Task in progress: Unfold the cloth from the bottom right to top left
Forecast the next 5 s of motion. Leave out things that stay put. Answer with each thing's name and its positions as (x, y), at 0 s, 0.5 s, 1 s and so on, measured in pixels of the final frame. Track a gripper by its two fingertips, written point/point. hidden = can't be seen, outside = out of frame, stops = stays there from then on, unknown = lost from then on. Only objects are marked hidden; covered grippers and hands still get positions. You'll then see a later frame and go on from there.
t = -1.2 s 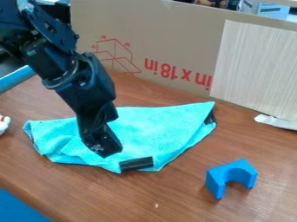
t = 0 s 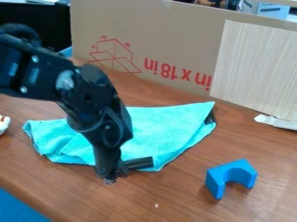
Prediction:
turquoise cloth: (126, 135) (126, 135) (126, 135) (126, 135) (126, 135) (126, 134) (126, 134) (126, 131) (127, 122) (125, 116) (119, 115)
black robot gripper: (109, 183)/(124, 173) (120, 185)/(131, 174) (132, 186)/(138, 174) (138, 186)/(140, 174) (139, 184)/(139, 174) (139, 175)/(138, 166) (135, 137)/(139, 131) (128, 102)/(135, 100) (113, 83)/(119, 80) (103, 70)/(109, 68) (97, 65)/(103, 63)

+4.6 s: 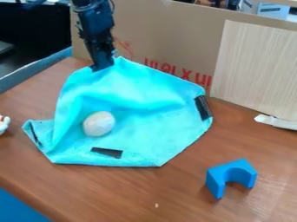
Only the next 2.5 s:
turquoise cloth: (124, 115) (117, 115) (112, 113) (107, 110) (104, 112) (102, 114)
black robot gripper: (101, 69)/(108, 66) (96, 64)/(102, 63) (95, 59)/(100, 58) (98, 54)/(104, 53) (99, 53)/(105, 53) (100, 60)/(106, 57)

